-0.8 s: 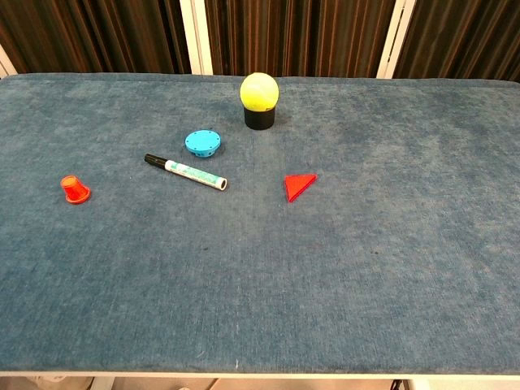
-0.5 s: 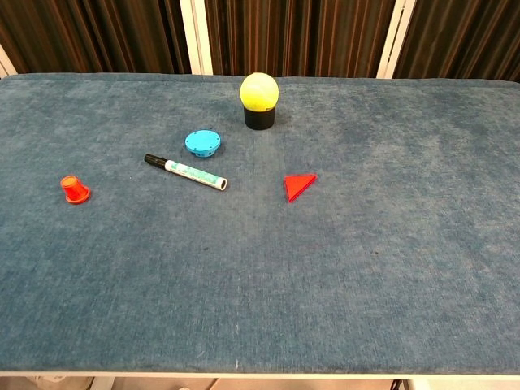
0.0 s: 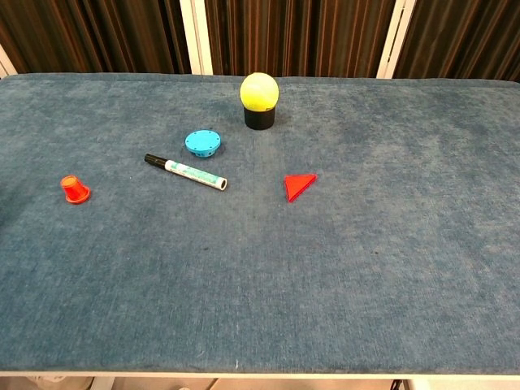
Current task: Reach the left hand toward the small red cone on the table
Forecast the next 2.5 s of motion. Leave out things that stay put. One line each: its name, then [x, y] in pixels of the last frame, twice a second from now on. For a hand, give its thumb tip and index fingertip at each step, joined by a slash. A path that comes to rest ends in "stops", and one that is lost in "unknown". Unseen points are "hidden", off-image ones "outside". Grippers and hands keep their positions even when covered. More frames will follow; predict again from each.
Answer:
left hand: outside [34, 180]/[63, 145] [50, 189]/[76, 159] [64, 196]/[86, 173] [67, 197]/[84, 180] [67, 197]/[81, 183]

